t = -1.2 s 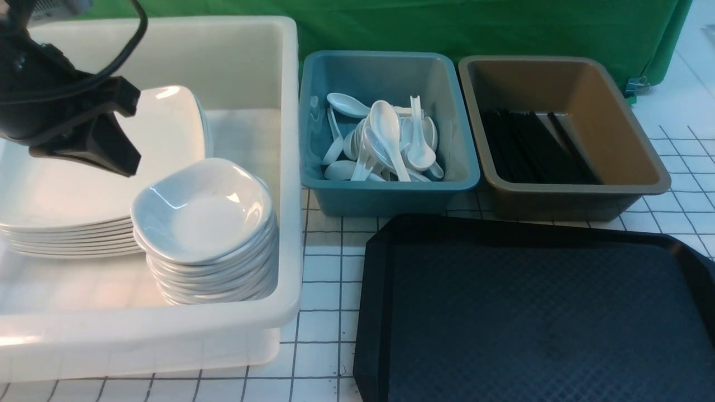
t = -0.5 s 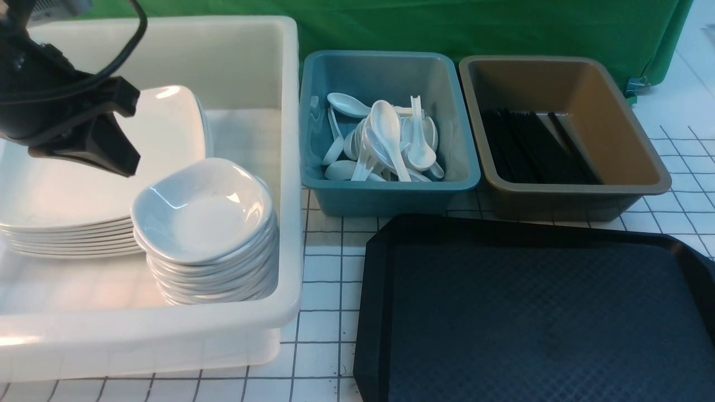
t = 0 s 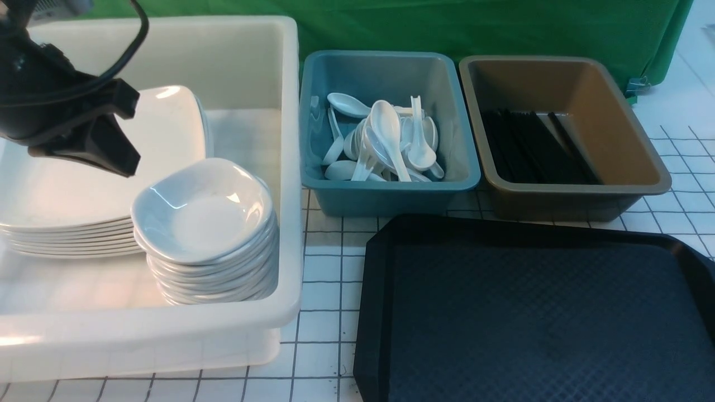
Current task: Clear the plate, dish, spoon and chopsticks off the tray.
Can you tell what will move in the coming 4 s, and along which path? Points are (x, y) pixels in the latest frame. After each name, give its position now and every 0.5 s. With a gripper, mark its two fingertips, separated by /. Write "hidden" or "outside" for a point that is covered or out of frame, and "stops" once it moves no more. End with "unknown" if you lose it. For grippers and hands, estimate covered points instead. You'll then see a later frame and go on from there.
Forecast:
robot's left gripper: (131, 162)/(132, 162) (126, 162)/(127, 162) (107, 140)/(108, 140) (38, 140)/(39, 140) outside outside outside (11, 353)/(12, 353) outside

